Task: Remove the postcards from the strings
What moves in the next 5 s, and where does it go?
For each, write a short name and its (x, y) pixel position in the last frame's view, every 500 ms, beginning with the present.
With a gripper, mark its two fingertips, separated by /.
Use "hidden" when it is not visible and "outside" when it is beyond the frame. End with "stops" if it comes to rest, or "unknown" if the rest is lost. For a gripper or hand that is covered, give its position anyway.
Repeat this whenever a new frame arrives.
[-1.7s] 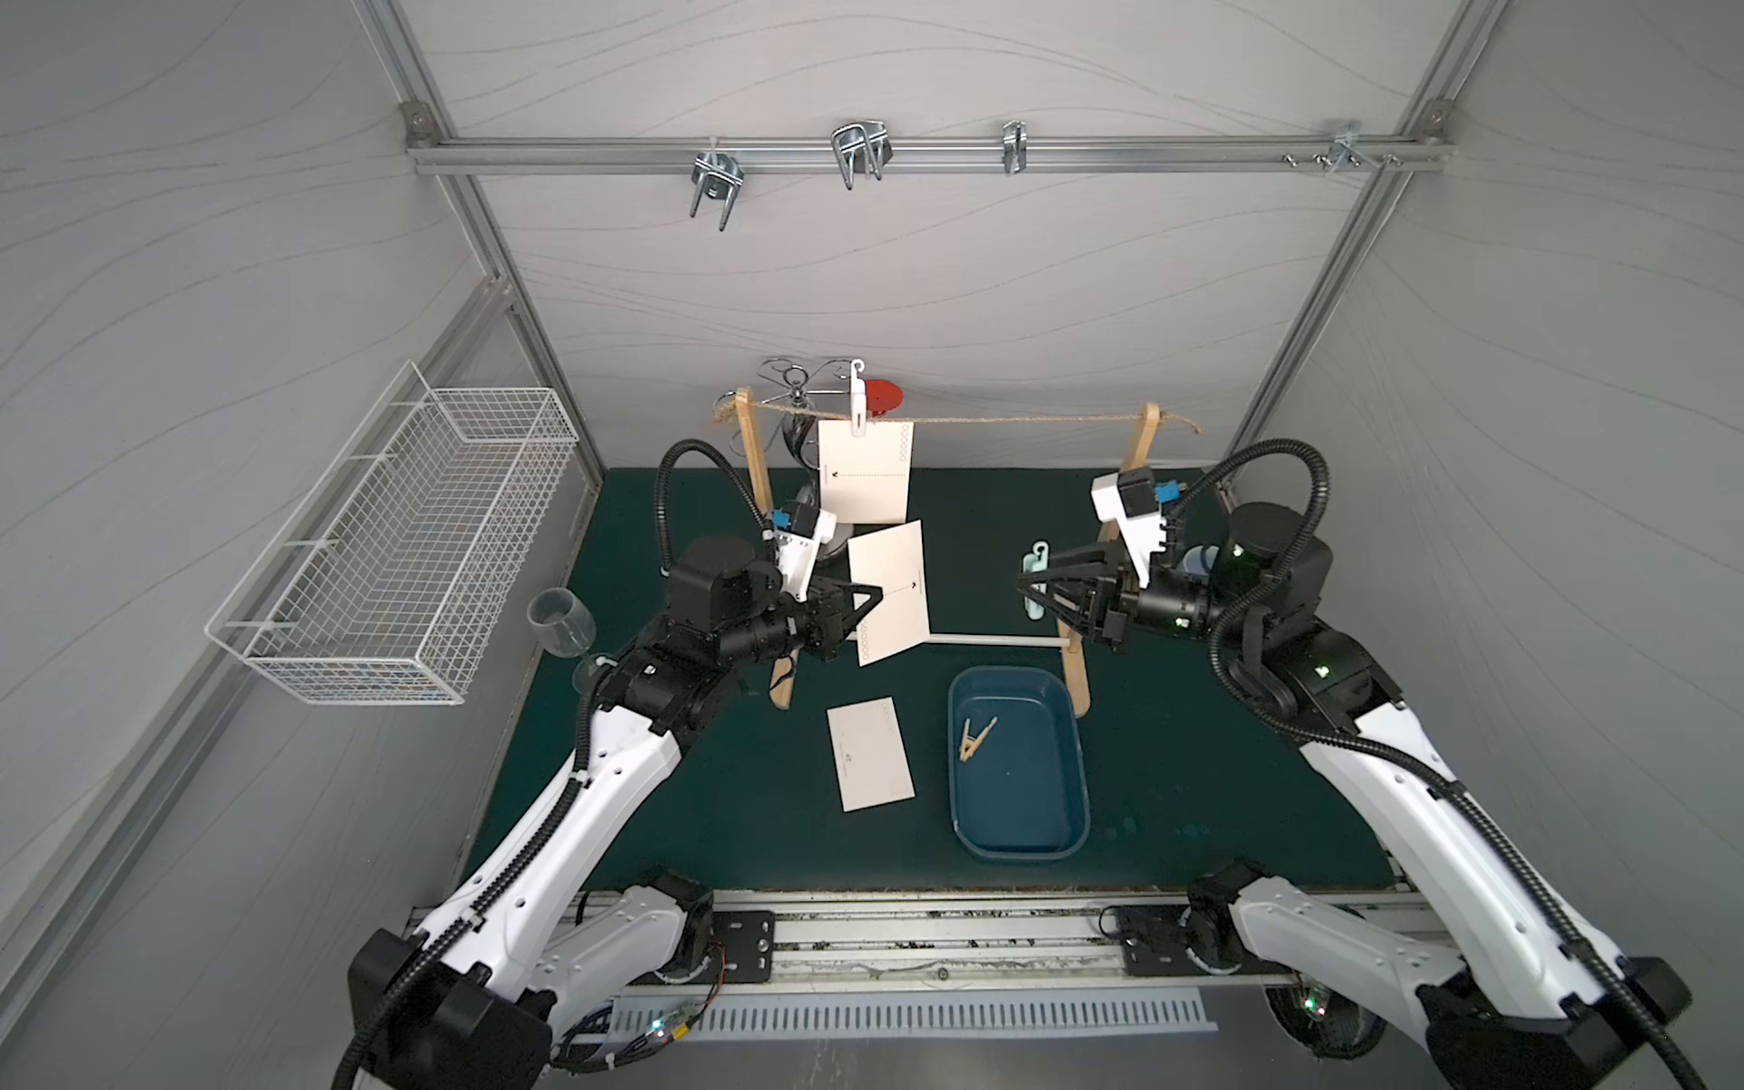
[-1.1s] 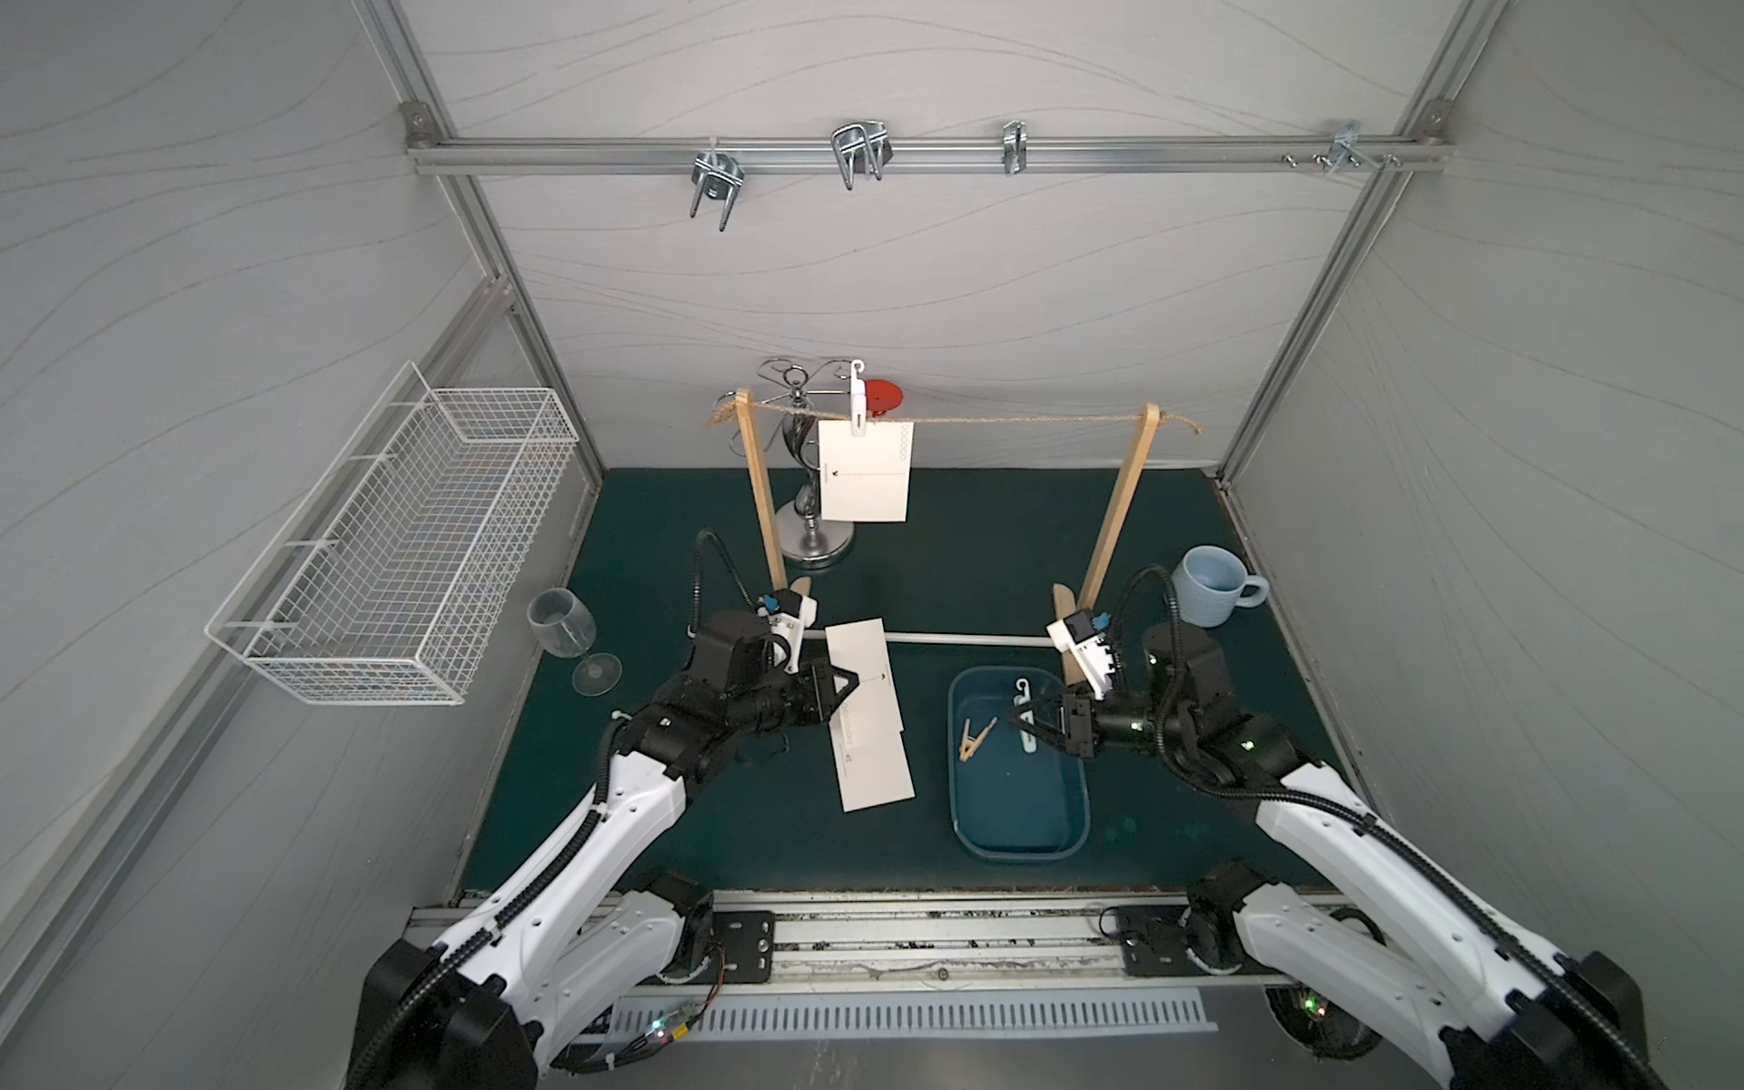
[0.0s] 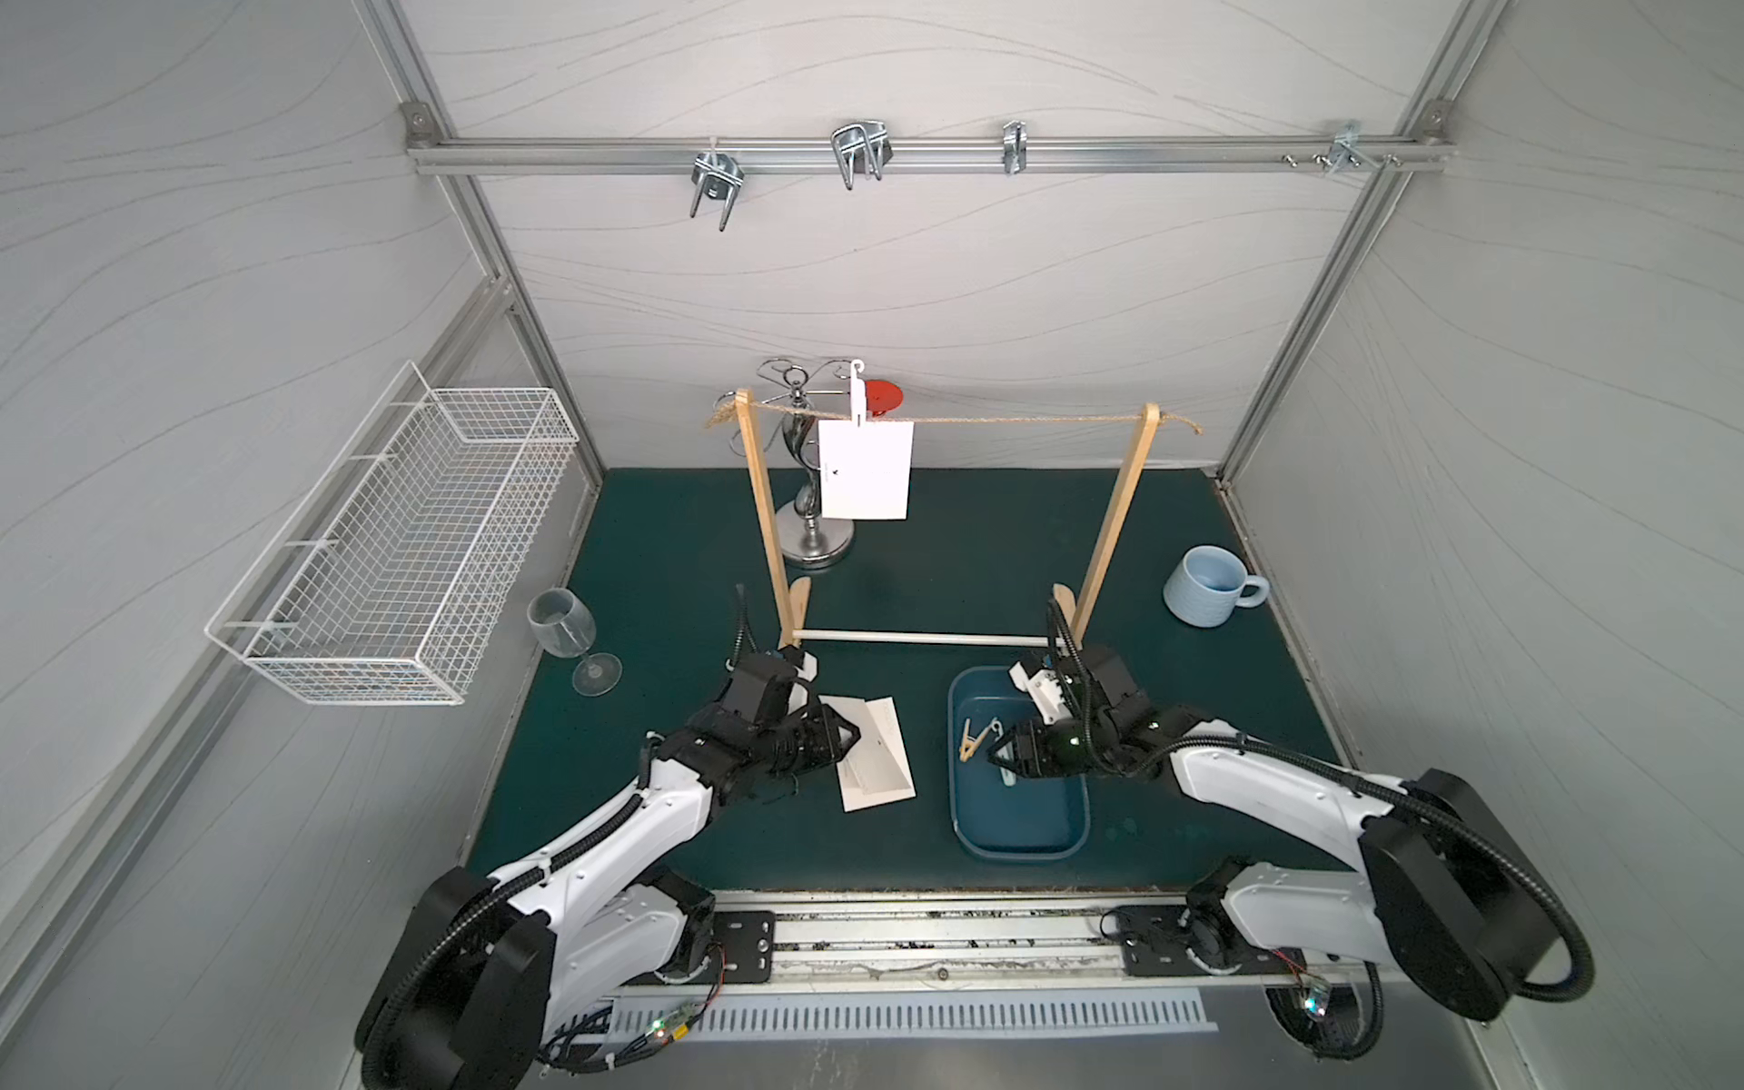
left gripper: (861, 736)/(853, 728) (831, 728)/(818, 703) (819, 652)/(807, 624) (835, 548)/(830, 525) (847, 486)/(842, 474) (855, 476)/(848, 468) (860, 471)/(853, 465) (863, 470)/(857, 465) (875, 477)/(870, 474) stops
right gripper: (989, 760)/(997, 741) (989, 731)/(997, 710) (985, 635)/(1002, 610) (975, 531)/(1000, 503) (973, 477)/(997, 450) (968, 438)/(990, 407) (960, 399)/(979, 368) (944, 372)/(962, 345) (928, 364)/(944, 337) (911, 351)/(925, 325) (890, 347)/(903, 322)

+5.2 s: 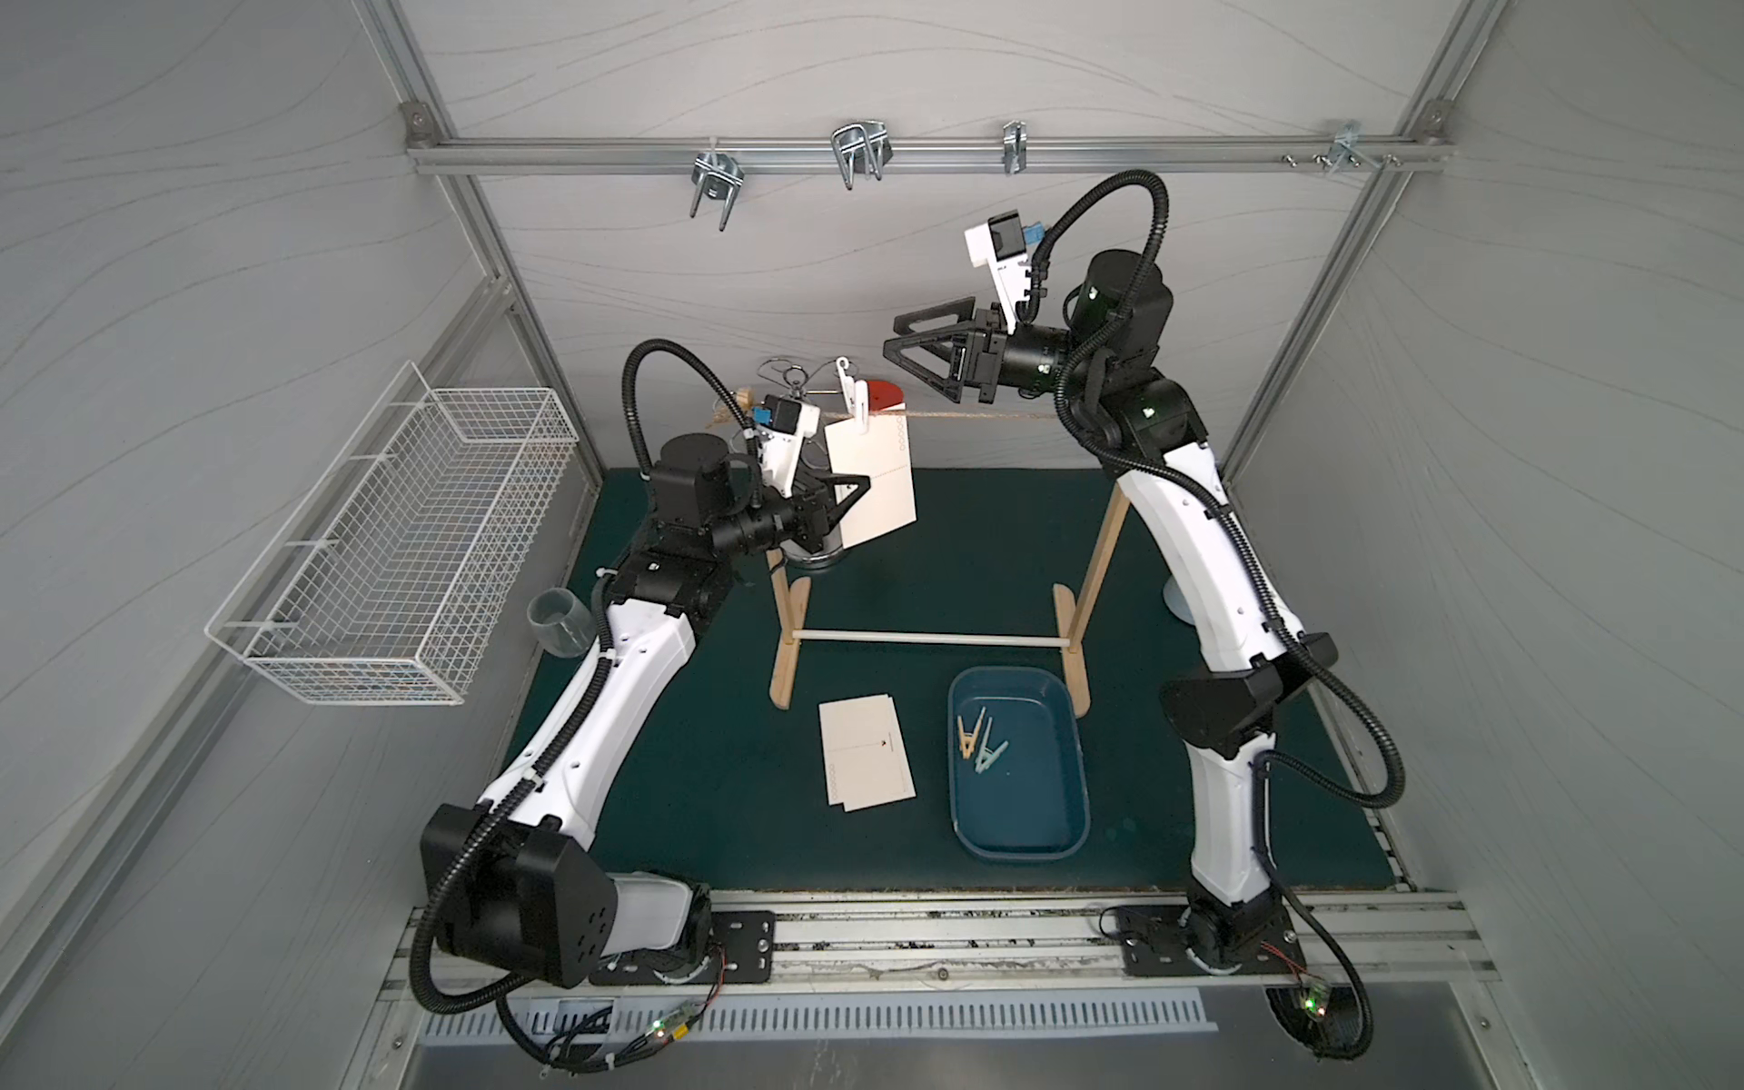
right gripper: (883, 346)/(897, 322) (860, 391)/(876, 365) (852, 415)/(866, 387) (848, 430)/(864, 401) (847, 433)/(864, 406) stops

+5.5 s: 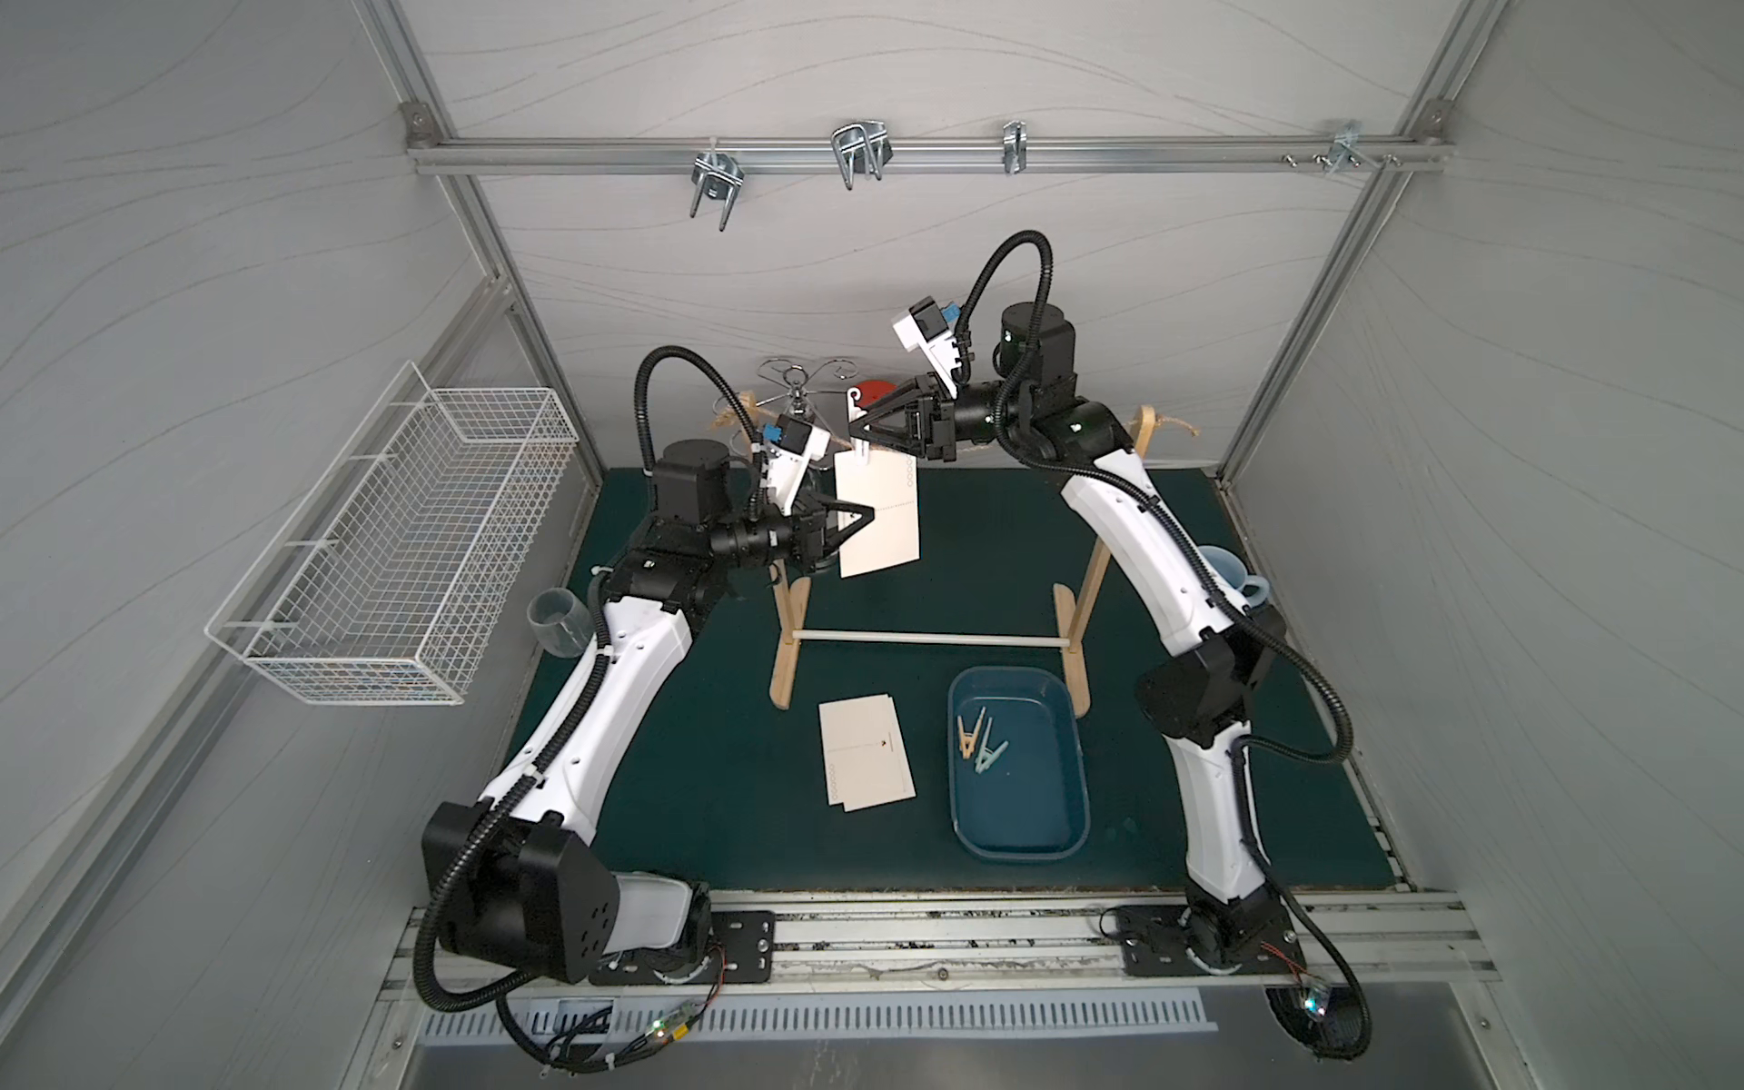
cream postcard: (877, 512) (877, 510) (875, 507) (872, 509) (869, 518) (858, 554) (851, 633) (846, 691) (845, 718) (847, 732) (847, 741)
white clothespin: (858, 425) (863, 409) (873, 382) (894, 362) (951, 338) (1006, 481) (1016, 643) (1014, 717) (1010, 737) (1003, 745) (996, 768)
left gripper: (877, 512)/(872, 507) (877, 512)/(872, 507) (875, 510)/(872, 507) (872, 514)/(870, 509) (869, 523)/(864, 518) (858, 560)/(855, 554) (851, 637)/(849, 631) (846, 689)/(843, 683) (845, 717)/(842, 711) (854, 728)/(849, 723) (846, 721)/(835, 707)
right gripper: (850, 431)/(861, 417) (853, 411)/(861, 400) (862, 385)/(871, 377) (880, 365)/(891, 354) (937, 343)/(951, 330) (990, 486)/(1003, 473) (1002, 646)/(1009, 632) (1005, 718)/(1008, 706) (1000, 737)/(1004, 726) stops

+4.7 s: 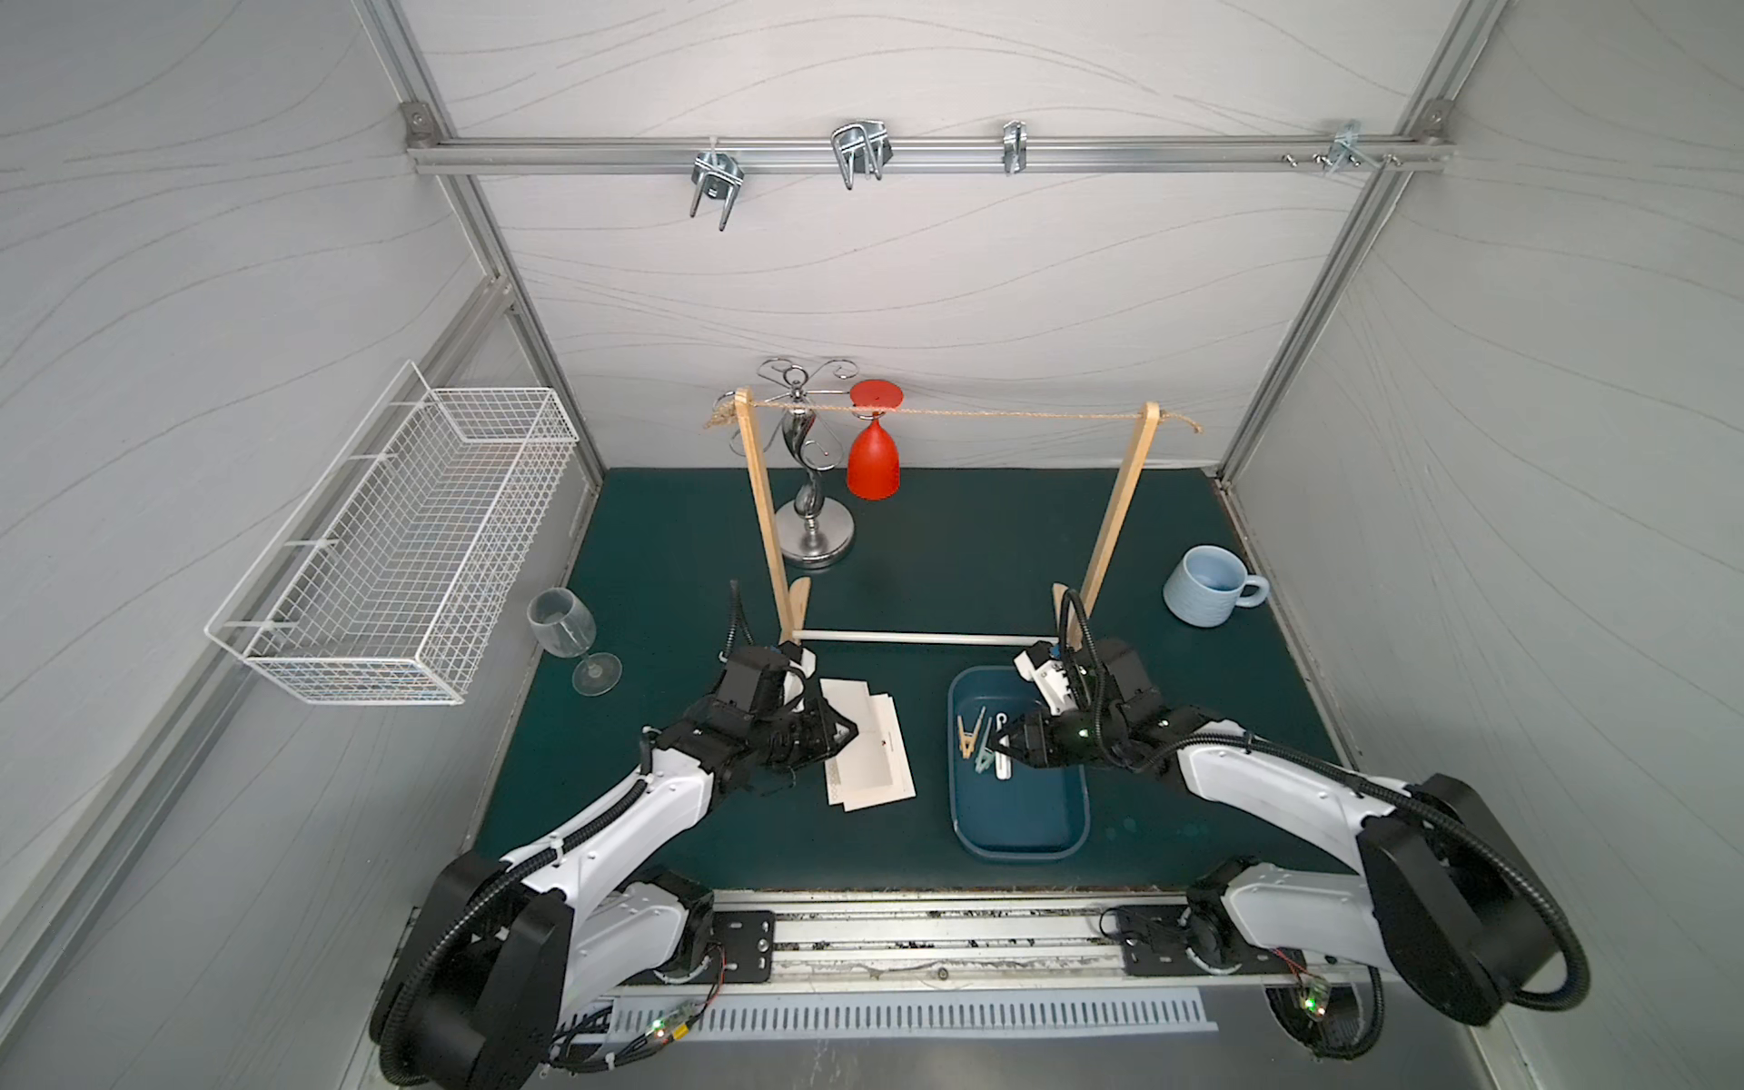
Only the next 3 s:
left gripper: (858, 730)/(853, 725) (839, 717)/(826, 698) (799, 669)/(788, 643) (765, 656)/(753, 625) (739, 662)/(725, 629) (742, 659)/(731, 629) (758, 646)/(747, 616)
right gripper: (989, 747)/(997, 733) (986, 733)/(997, 711) (1037, 647)/(1051, 634) (1086, 630)/(1098, 611) (1124, 651)/(1136, 621) (1111, 648)/(1124, 619) (1098, 646)/(1109, 619)

